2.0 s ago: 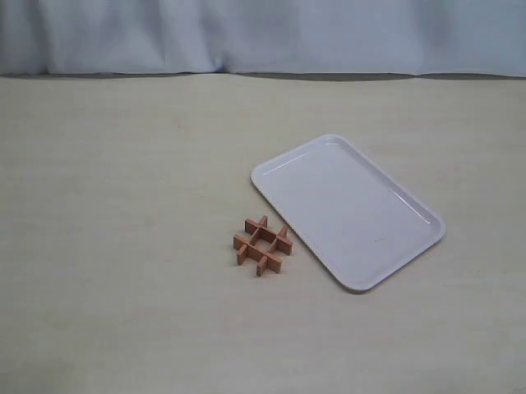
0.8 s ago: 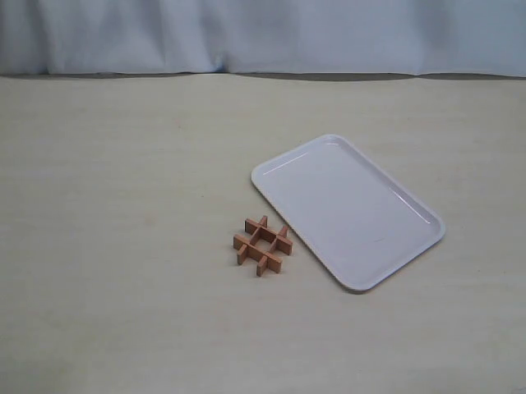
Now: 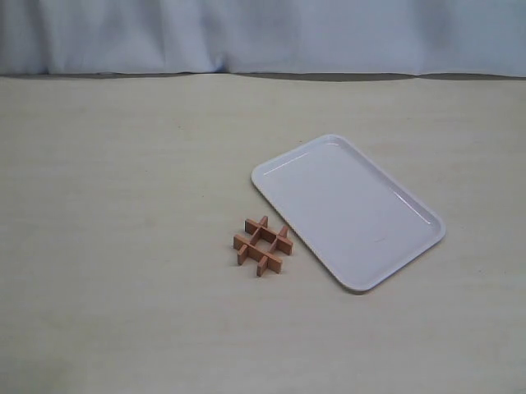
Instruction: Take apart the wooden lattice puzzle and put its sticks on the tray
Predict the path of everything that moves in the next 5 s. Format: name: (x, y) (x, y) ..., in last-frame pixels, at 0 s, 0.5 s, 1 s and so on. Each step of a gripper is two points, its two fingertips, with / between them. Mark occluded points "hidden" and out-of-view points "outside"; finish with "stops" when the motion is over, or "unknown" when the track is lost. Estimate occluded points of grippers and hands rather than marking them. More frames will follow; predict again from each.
notched wooden stick 1: (269, 236) (269, 236) (269, 236) (269, 236) (269, 236) (268, 236) (266, 232) (266, 212) (271, 190) (297, 150) (332, 113)
robot's right gripper: outside outside (334, 199)/(337, 197) (299, 274)/(308, 258) (292, 253)/(301, 237) (286, 260)/(295, 244) (289, 254)/(291, 250) (288, 231)/(290, 227) (290, 215)/(293, 211) (315, 172)/(318, 168) (339, 141)/(344, 138)

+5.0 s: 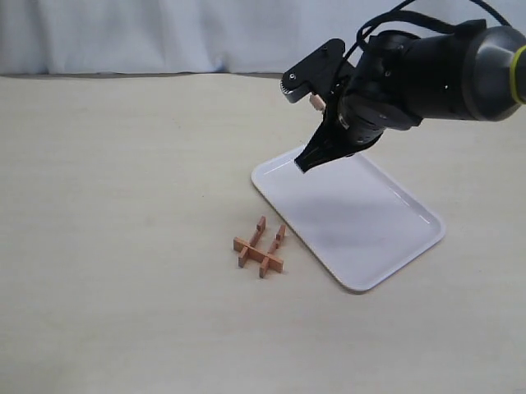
notched wooden stick 1: (332, 113) (321, 173) (321, 173) hidden hidden (321, 173) (321, 173) (321, 173) (321, 173) (321, 173) hidden
notched wooden stick 2: (258, 255) (258, 255) (258, 255) (258, 255) (258, 255) (258, 255) (252, 230) (276, 188) (322, 186) (318, 193) (317, 194)
robot's right gripper: (339, 141)/(344, 138) (320, 156)/(348, 139) (260, 229)/(275, 205) (281, 263)/(290, 241) (287, 276)/(296, 254) (278, 277)/(285, 262) (280, 268)/(282, 264) (320, 166)/(324, 163) (321, 172)/(354, 158) (261, 216)/(293, 199) (265, 229)/(301, 219)

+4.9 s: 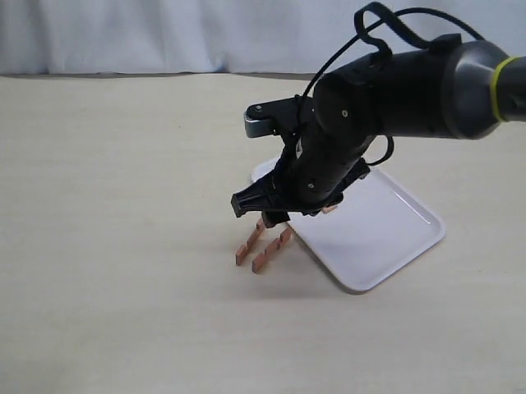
notched wooden stick 3: (272, 250) (272, 256) (273, 261) (273, 261) (273, 261) (274, 257) (278, 245) (282, 233) (295, 185) hidden (298, 209)
notched wooden stick 4: (251, 240) (251, 240) (251, 240) hidden hidden hidden hidden (236, 239) stops
robot's right gripper: (265, 221)/(301, 210) (260, 239)/(295, 232) (266, 247)/(291, 242) (282, 255)/(291, 252) (265, 268)/(274, 263) (254, 272)/(288, 259) (255, 266)/(281, 259) (267, 271)/(288, 263) (295, 191)/(312, 175) (313, 178)/(330, 164) (303, 190)/(341, 163)

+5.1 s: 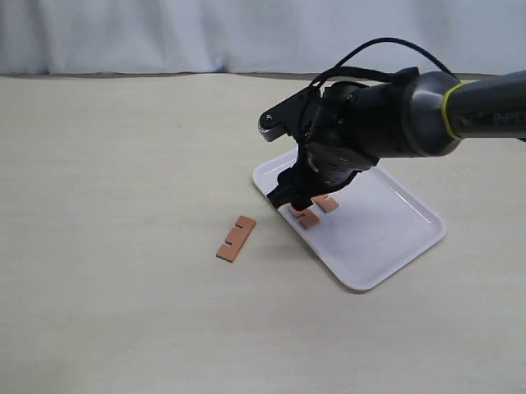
notched wooden stick 4: (236, 239) (236, 239) (236, 239) (236, 239) (236, 238) (235, 229) (251, 213) (314, 205) (327, 205) stops
robot's right gripper: (298, 193)/(340, 167) (205, 177)/(255, 160) (211, 210)/(259, 185) (213, 245)/(258, 223) (215, 243)/(250, 229) (223, 241)/(243, 232) (245, 197)/(264, 187) (313, 195)/(336, 185) (319, 195)/(351, 181) (321, 158)/(325, 156) (368, 188)/(372, 187)

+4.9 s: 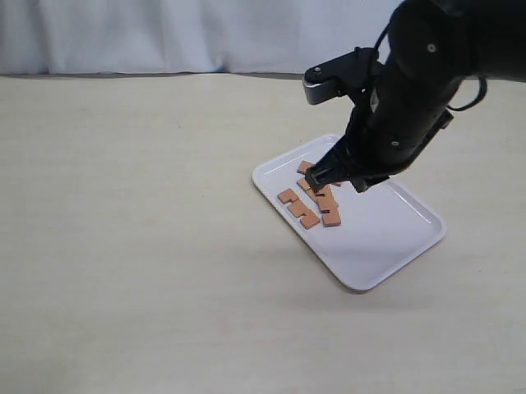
robot's right gripper: (356, 184)/(359, 182) (417, 179)/(421, 178) (427, 153)/(431, 151) (435, 158)/(439, 156) (457, 302)/(460, 300) outside outside outside outside stops

